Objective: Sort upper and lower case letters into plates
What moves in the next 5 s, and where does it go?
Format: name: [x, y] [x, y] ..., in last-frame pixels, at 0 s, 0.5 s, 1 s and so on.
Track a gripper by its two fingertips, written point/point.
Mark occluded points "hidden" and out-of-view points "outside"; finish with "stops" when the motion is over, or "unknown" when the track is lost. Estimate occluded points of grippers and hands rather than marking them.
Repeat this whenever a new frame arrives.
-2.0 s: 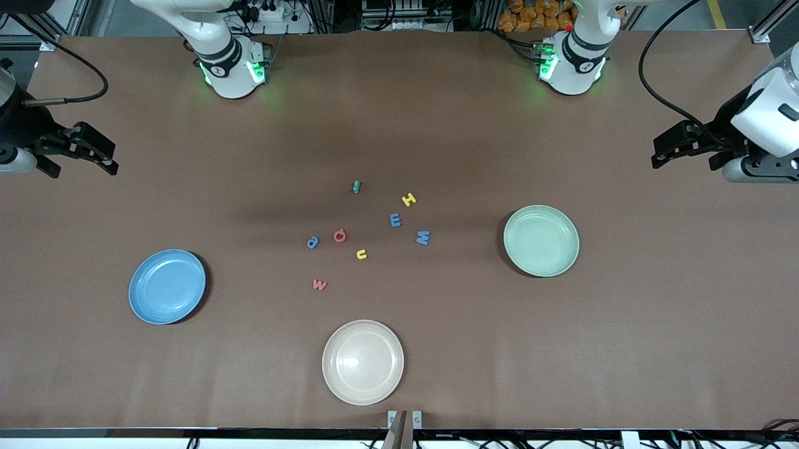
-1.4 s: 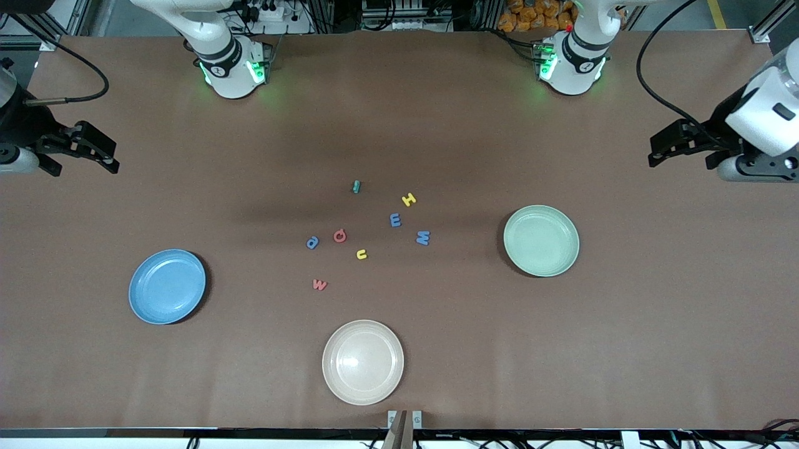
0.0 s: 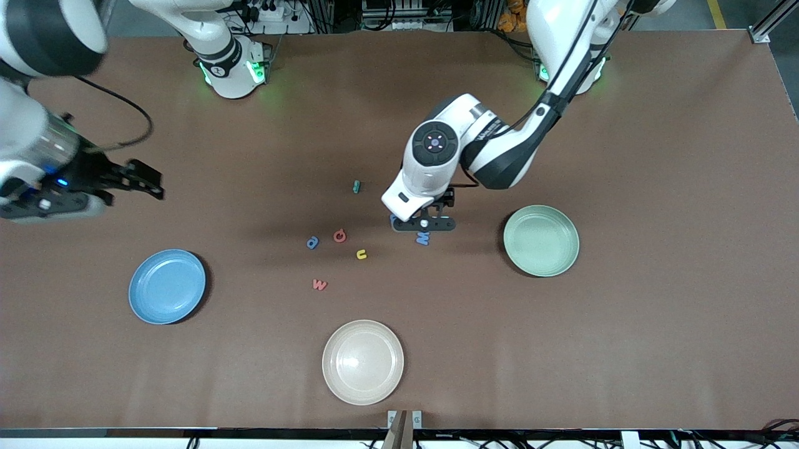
robot's left gripper: [399, 207]/[436, 207] [368, 196]/[402, 192] [355, 180]/[388, 179] [344, 181]/[375, 184] [344, 186]/[371, 190] [346, 189]/[366, 192] [348, 189]/[364, 192] [355, 191]/[358, 191] [364, 195]/[367, 195] [431, 213]/[434, 214] [508, 225]/[512, 227]
robot's right gripper: [113, 200]/[160, 195] [218, 259]/[256, 249] [219, 277]/[255, 270] [143, 284]/[180, 285] [110, 275]/[148, 279] [107, 279]/[145, 283] [127, 275]/[165, 278] [156, 276]/[194, 276] [197, 268]/[235, 266] [260, 255]/[295, 262] [281, 243]/[310, 256]

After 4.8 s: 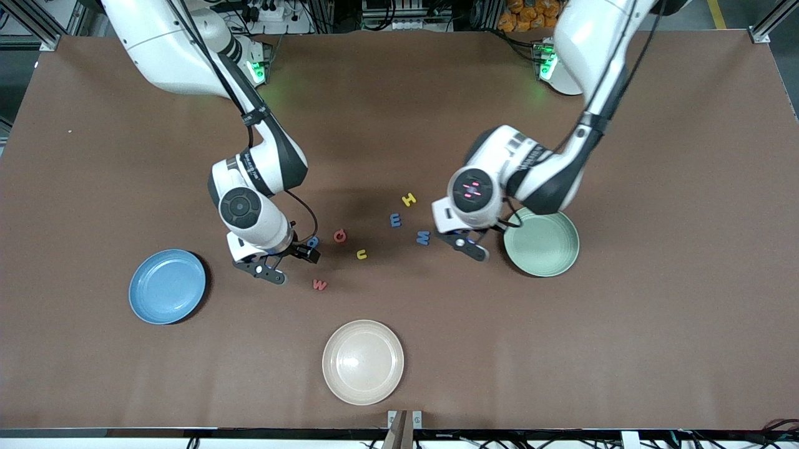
robot's left gripper: [483, 220]/[486, 222] [536, 223]/[539, 225] [529, 218]/[537, 223] [521, 210]/[547, 230] [502, 210]/[531, 227] [496, 224]/[527, 241] [494, 227]/[525, 243] [494, 229]/[525, 246] [495, 230]/[526, 247] [492, 232]/[523, 249] [448, 235]/[478, 250]
robot's right gripper: [280, 246]/[310, 258] [284, 239]/[311, 254] [292, 234]/[317, 250] [298, 232]/[323, 247] [298, 231]/[323, 247] [296, 232]/[321, 248] [302, 234]/[322, 248] [310, 240]/[317, 245] [290, 264]/[298, 269] [223, 282]/[232, 286] [178, 288]/[188, 289]

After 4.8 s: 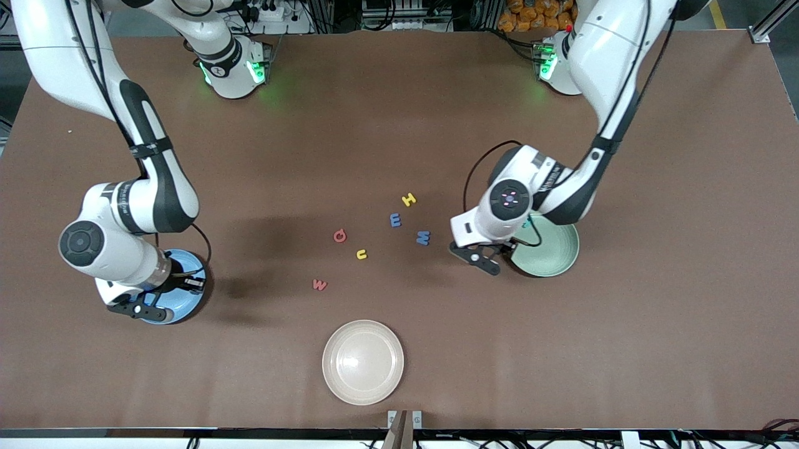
robot's left gripper: [469, 234]/[499, 251] [424, 243]/[454, 256] [409, 240]/[440, 251] [411, 239]/[439, 248] [411, 238]/[432, 245] [413, 238]/[430, 243] [417, 239]/[428, 242] [447, 246]/[458, 251] [500, 245]/[511, 252] [527, 244]/[538, 251] [526, 238]/[553, 256]
robot's right gripper: [192, 287]/[202, 289] [152, 286]/[166, 287] [145, 286]/[181, 285] [146, 281]/[182, 282] [147, 282]/[183, 284] [204, 280]/[240, 278] [245, 271]/[281, 268] [258, 269]/[293, 265] [322, 262]/[355, 250] [339, 267]/[369, 255] [348, 263]/[378, 249]

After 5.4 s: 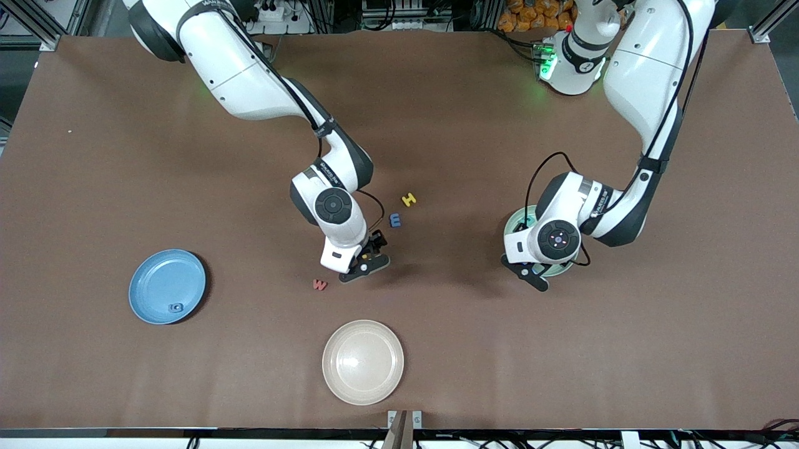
robot's left gripper: [525, 237]/[553, 256] [524, 237]/[552, 256] [523, 237]/[551, 256] [504, 237]/[534, 254] [465, 225]/[496, 237] [415, 208]/[448, 215] [399, 205]/[429, 196] [405, 207]/[430, 189] [401, 206]/[426, 189] [401, 206]/[426, 189] [403, 205]/[421, 193]
robot's right gripper: [347, 263]/[376, 250] [346, 262]/[376, 249] [352, 261]/[373, 251] [358, 259]/[367, 255] [315, 283]/[325, 281] [210, 311]/[220, 311] [164, 294]/[174, 293] [147, 285]/[181, 282] [144, 285]/[180, 281] [149, 286]/[185, 282] [175, 289]/[210, 287]

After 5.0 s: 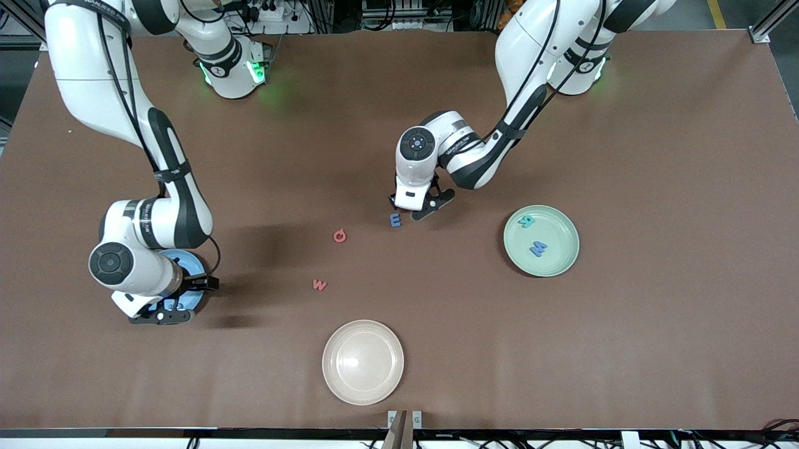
robot's left gripper: [403, 205]/[421, 193] [404, 204]/[419, 195] [405, 203]/[416, 196] [406, 203]/[415, 198] [434, 218]/[444, 212] [490, 223]/[502, 220] [539, 226]/[551, 228] [534, 219]/[561, 225] [532, 219]/[564, 225] [518, 219]/[551, 225] [455, 216]/[488, 216]
robot's right gripper: [176, 289]/[211, 287] [216, 286]/[250, 290] [245, 281]/[278, 289] [256, 279]/[288, 289] [282, 276]/[313, 288] [305, 278]/[337, 285] [305, 279]/[336, 286] [304, 279]/[335, 286] [315, 283]/[330, 286] [308, 289]/[320, 292] [240, 300]/[254, 301]

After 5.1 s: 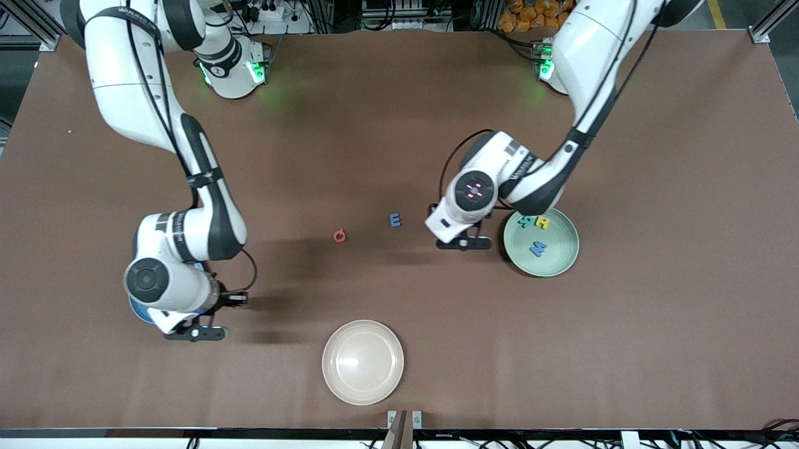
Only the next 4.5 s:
robot's left gripper: [439, 216]/[473, 216] [382, 220]/[416, 227] [347, 221]/[376, 237] [330, 220]/[356, 239] [330, 226]/[354, 244] [330, 227]/[353, 246] [330, 232]/[346, 245] stops
robot's right gripper: [223, 302]/[237, 302] [158, 301]/[173, 298] [146, 300]/[177, 293] stops

